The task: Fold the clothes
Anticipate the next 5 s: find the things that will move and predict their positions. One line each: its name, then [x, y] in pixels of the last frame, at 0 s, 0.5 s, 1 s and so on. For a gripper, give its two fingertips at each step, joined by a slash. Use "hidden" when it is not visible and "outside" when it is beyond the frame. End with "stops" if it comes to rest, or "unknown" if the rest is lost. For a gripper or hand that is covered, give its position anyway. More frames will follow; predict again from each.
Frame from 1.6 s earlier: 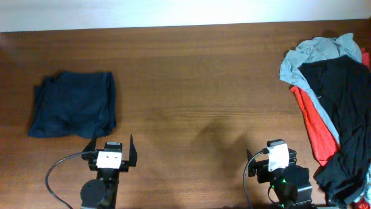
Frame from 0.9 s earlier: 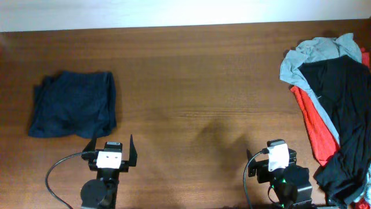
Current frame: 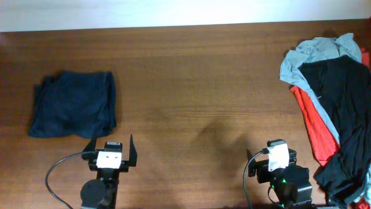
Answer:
robot's left gripper: [96, 134]/[128, 136] [96, 134]/[128, 136] [112, 133]/[142, 140] [112, 129]/[143, 138] [107, 99]/[141, 107] [121, 96]/[150, 104] stops
robot's right gripper: [248, 151]/[276, 145] [249, 151]/[277, 145] [250, 139]/[279, 132] [237, 141]/[264, 124] [251, 135]/[281, 124] [257, 117]/[288, 122] [313, 129]/[335, 156] [337, 152]/[353, 182] [342, 181]/outside [345, 180]/[347, 206] [329, 178]/[331, 200]

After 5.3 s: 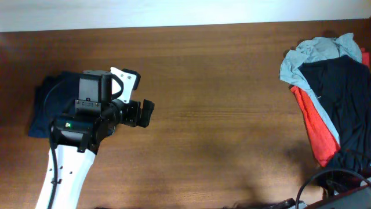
black t-shirt with white logo: [344, 116] [344, 108] [330, 90] [177, 119] [150, 105] [160, 111] [149, 108] [141, 97] [120, 101] [156, 121] [205, 122]
robot's left gripper: [121, 99]/[151, 106] [121, 99]/[151, 106] [120, 95]/[150, 102] [59, 73]/[103, 73] [39, 80]/[86, 75] [39, 80]/[86, 76] [6, 95]/[57, 80] [3, 98]/[54, 81] [3, 98]/[54, 81] [4, 97]/[55, 81] [21, 90]/[69, 78]
robot's right gripper: [327, 180]/[327, 187] [335, 152]/[335, 152] [297, 69]/[297, 69] [188, 55]/[189, 55] [129, 72]/[129, 72] [194, 57]/[194, 57] [123, 66]/[124, 65] [121, 55]/[121, 55] [80, 80]/[80, 80] [181, 66]/[181, 66] [254, 86]/[269, 90]

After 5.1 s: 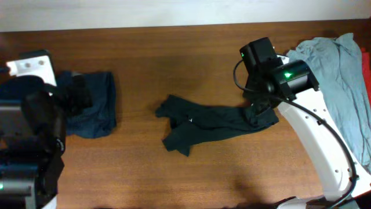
black t-shirt with white logo: [214, 121] [214, 121] [214, 121] [213, 121] [211, 121] [208, 120] [208, 120] [208, 120] [204, 117] [191, 110] [184, 108]
robot's left gripper: [28, 89]/[74, 79] [115, 85]/[143, 92] [171, 96]/[186, 109] [187, 110]/[192, 117] [180, 107]/[180, 107] [176, 92]/[181, 99] [177, 92]/[188, 107] [177, 99]/[185, 109] [172, 101]/[172, 101] [155, 66]/[155, 66] [153, 67]/[153, 67]
robot's right gripper: [255, 89]/[274, 94] [248, 90]/[273, 94] [272, 79]/[295, 92] [283, 81]/[304, 96] [282, 81]/[304, 95] [282, 83]/[305, 95] [282, 83]/[305, 95] [282, 83]/[305, 95] [283, 83]/[306, 95] [269, 83]/[292, 88] [220, 86]/[237, 86]

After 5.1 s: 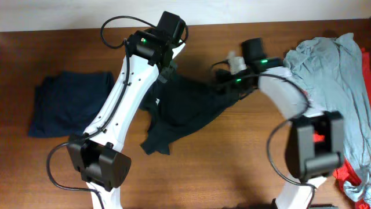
black t-shirt with white logo: [183, 107] [187, 106] [199, 100] [200, 100] [190, 105] [190, 105] [190, 104] [196, 99] [206, 94] [202, 117] [192, 116]
robot's left gripper: [153, 67]/[153, 67] [152, 70]/[152, 70] [154, 70]/[154, 70] [133, 62]/[133, 62] [133, 62]/[133, 62] [133, 62]/[133, 62] [133, 62]/[133, 62] [132, 61]/[132, 61] [95, 68]/[95, 68] [67, 98]/[67, 98] [126, 40]/[126, 40]
robot's right gripper: [215, 89]/[232, 87] [230, 97]/[235, 97] [274, 88]/[277, 89] [284, 95]/[284, 95] [272, 102]/[283, 106] [227, 98]/[242, 98] [228, 102]/[231, 102] [254, 81]/[254, 81] [299, 85]/[300, 85] [315, 110]/[315, 110] [277, 81]/[277, 81]

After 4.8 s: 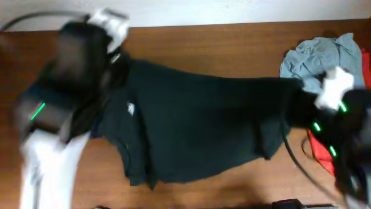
black t-shirt with white logo: [194, 121] [187, 107] [187, 108] [187, 108] [187, 108] [187, 108] [187, 108] [187, 109] [188, 109] [191, 116] [194, 125]
robot's left gripper: [107, 51]/[107, 51] [117, 42]/[133, 49] [95, 57]/[121, 65] [81, 93]/[102, 92] [93, 122]/[115, 119] [126, 153]/[143, 149] [130, 162]/[146, 156] [138, 160]/[138, 160] [136, 159]/[136, 159] [133, 160]/[133, 160] [126, 159]/[126, 159]
robot's right gripper: [295, 92]/[296, 92] [259, 72]/[266, 74] [273, 89]/[291, 94] [266, 108]/[283, 114] [263, 113]/[286, 122] [251, 129]/[271, 138] [249, 127]/[268, 136] [253, 126]/[270, 134] [255, 138]/[268, 144] [264, 146]/[264, 146] [281, 145]/[281, 145]

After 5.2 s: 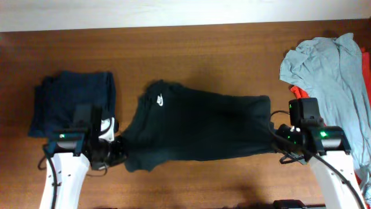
black t-shirt with white logo: [195, 127] [190, 133] [190, 114] [192, 80] [194, 46] [198, 67] [202, 88] [206, 109] stops
robot's left gripper: [125, 157]/[125, 157] [90, 115]/[90, 115] [45, 102]/[45, 102] [107, 13]/[107, 13] [95, 38]/[95, 38] [110, 93]/[113, 94] [120, 93]/[125, 94] [140, 96]/[142, 97] [154, 125]/[154, 125] [145, 142]/[153, 143] [156, 147]/[158, 147]
robot's right gripper: [282, 145]/[283, 145] [314, 126]/[314, 127] [333, 112]/[334, 112] [291, 45]/[291, 45] [290, 62]/[290, 62] [276, 114]/[276, 114] [267, 121]/[286, 125] [265, 111]/[287, 116] stops

